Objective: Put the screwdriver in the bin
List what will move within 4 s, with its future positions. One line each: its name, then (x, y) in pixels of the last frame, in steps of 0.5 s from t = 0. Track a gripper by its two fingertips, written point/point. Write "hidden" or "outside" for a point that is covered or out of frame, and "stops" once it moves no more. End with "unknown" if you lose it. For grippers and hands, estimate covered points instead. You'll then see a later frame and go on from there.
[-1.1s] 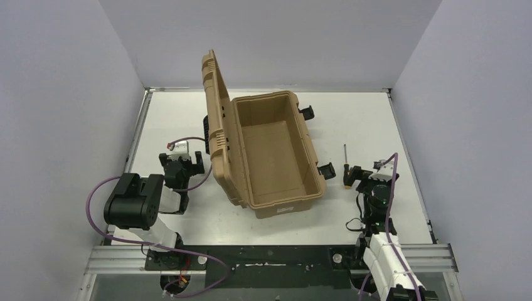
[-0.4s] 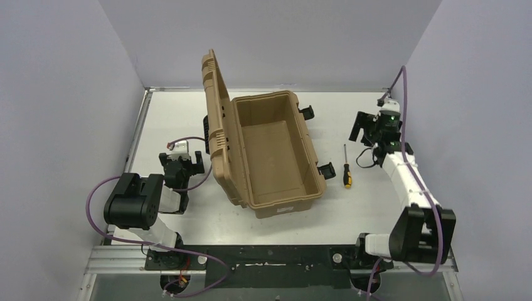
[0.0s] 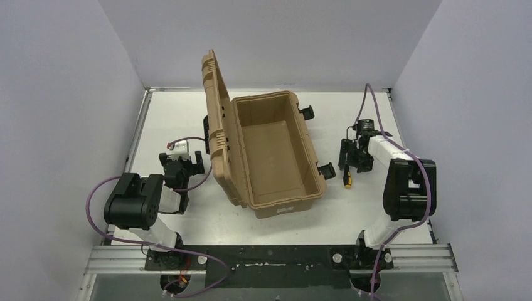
black and yellow screwdriver: (347, 166) (348, 159) (337, 123) (282, 127) (274, 161) stops
right gripper: (342, 168)/(363, 170) (345, 165)/(352, 165) (334, 131)/(341, 132) (281, 137)/(288, 137) (273, 167)/(280, 166) (271, 168)/(280, 168) (274, 145)/(305, 147) (313, 132)/(352, 135) (343, 164)/(385, 167)

